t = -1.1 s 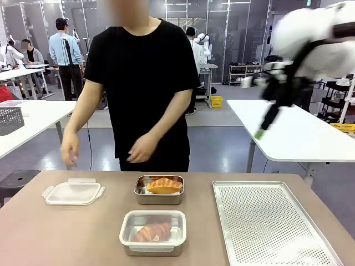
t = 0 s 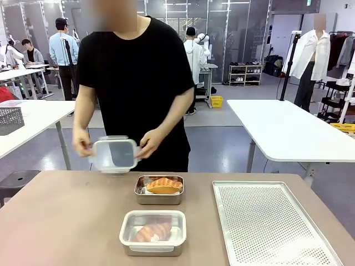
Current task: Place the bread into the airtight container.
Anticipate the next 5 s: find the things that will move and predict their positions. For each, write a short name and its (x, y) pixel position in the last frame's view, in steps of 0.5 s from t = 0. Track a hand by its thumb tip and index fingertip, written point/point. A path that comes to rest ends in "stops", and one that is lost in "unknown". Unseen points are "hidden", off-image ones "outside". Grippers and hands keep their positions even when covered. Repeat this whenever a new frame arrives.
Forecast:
clear plastic lid with white rim: (115, 155) (140, 170) (160, 183) stops
human hand on the left: (92, 145)/(93, 155) (118, 167)/(114, 174) (138, 185)/(130, 189) (141, 183)/(132, 190) (155, 172)/(160, 188) (156, 172)/(165, 185) (145, 190)/(150, 202) (136, 182)/(133, 197) (138, 163)/(138, 167) (140, 164)/(138, 167) (141, 164)/(139, 168)
human hand on the right: (140, 146)/(135, 157) (163, 166)/(166, 175) (182, 183)/(189, 190) (178, 183)/(182, 191) (169, 172)/(161, 190) (167, 172)/(156, 189) (177, 191)/(169, 195) (186, 181)/(193, 194) (202, 150)/(204, 152) (205, 156)/(207, 159) (208, 162)/(210, 166)

